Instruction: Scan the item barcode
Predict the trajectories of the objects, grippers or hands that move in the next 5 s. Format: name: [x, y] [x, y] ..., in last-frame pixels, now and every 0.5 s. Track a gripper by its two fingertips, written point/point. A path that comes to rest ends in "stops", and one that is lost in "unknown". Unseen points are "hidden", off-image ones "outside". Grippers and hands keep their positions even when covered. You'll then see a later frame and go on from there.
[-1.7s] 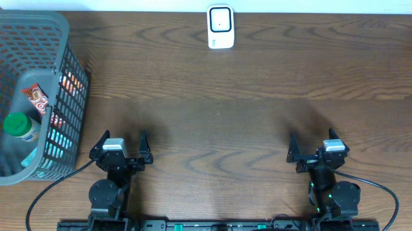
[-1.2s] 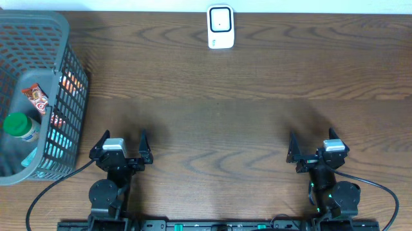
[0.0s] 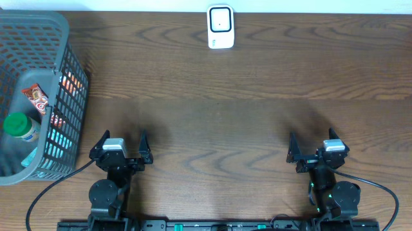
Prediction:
robot's left gripper: [110, 133]/[143, 131] [110, 133]/[143, 131] [110, 133]/[143, 131] [110, 133]/[143, 131] [117, 132]/[149, 132] [101, 109]/[139, 110] [122, 83]/[156, 81] [93, 61]/[130, 54] outside/[5, 62] outside/[1, 108] outside/[9, 111]

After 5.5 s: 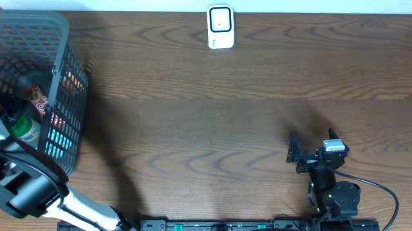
robot's left gripper: outside/[21, 117] outside/[20, 116] outside/[20, 117] outside/[12, 109] [11, 140]/[29, 112] [12, 143]/[30, 115] [18, 144]/[35, 118] [18, 143]/[34, 118] [23, 144]/[37, 123] [15, 139]/[28, 120] outside

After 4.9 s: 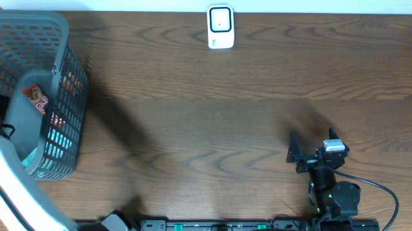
green-lidded jar: hidden [41, 77] [170, 75] [192, 104] [209, 119] hidden hidden hidden [208, 121] stops
robot's left gripper: outside [43, 94]/[45, 67] [155, 87]/[172, 69] [189, 122]/[200, 106] [202, 131]/[205, 112] [206, 139]/[208, 114] [202, 130]/[215, 104] [150, 93]/[187, 79] [16, 92]/[60, 55] outside outside/[18, 89]

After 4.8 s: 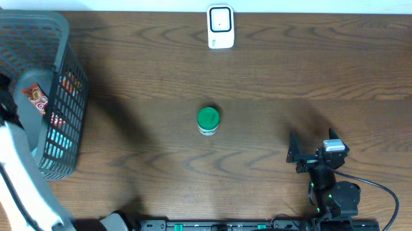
red candy bar: [44, 107] [44, 107] [44, 107] [41, 106] [32, 83] [93, 46] [248, 95] [253, 124] stops
robot's left gripper: outside [22, 122]/[45, 98] [36, 123]/[57, 102] [46, 114]/[47, 112] [4, 90]/[5, 89] [125, 39]/[126, 38] [249, 109]/[250, 109] [241, 120]/[252, 130] [216, 38]/[251, 57] outside/[10, 39] outside/[4, 55]

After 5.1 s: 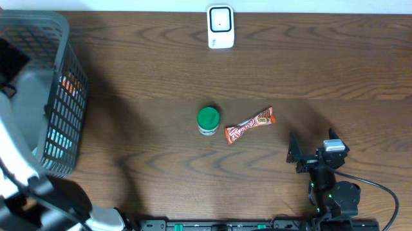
small orange box: [71, 83] [71, 83] [72, 87] [73, 90] [70, 99] [58, 111] [54, 113] [53, 113] hidden hidden hidden
robot's left gripper: outside/[22, 58] [45, 94]/[67, 73] [57, 99]/[77, 78] [59, 100]/[79, 79] [66, 101]/[78, 89] [52, 119]/[64, 106] [44, 126]/[63, 104] [48, 121]/[57, 112] outside/[1, 49] [132, 79]/[146, 74] [158, 123]/[170, 119]

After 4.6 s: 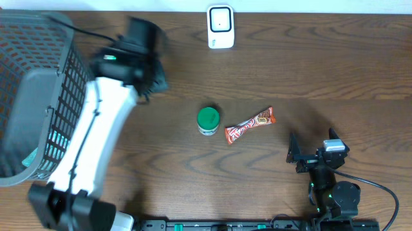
robot's left gripper: [140, 92]/[154, 88] [162, 124]/[173, 120] [166, 125]/[179, 121] [150, 108]/[180, 104] [15, 76]/[47, 41] outside [31, 155]/[12, 125] [44, 157]/[25, 135] [52, 160]/[35, 140] [57, 164]/[42, 144] [56, 162]/[45, 149]

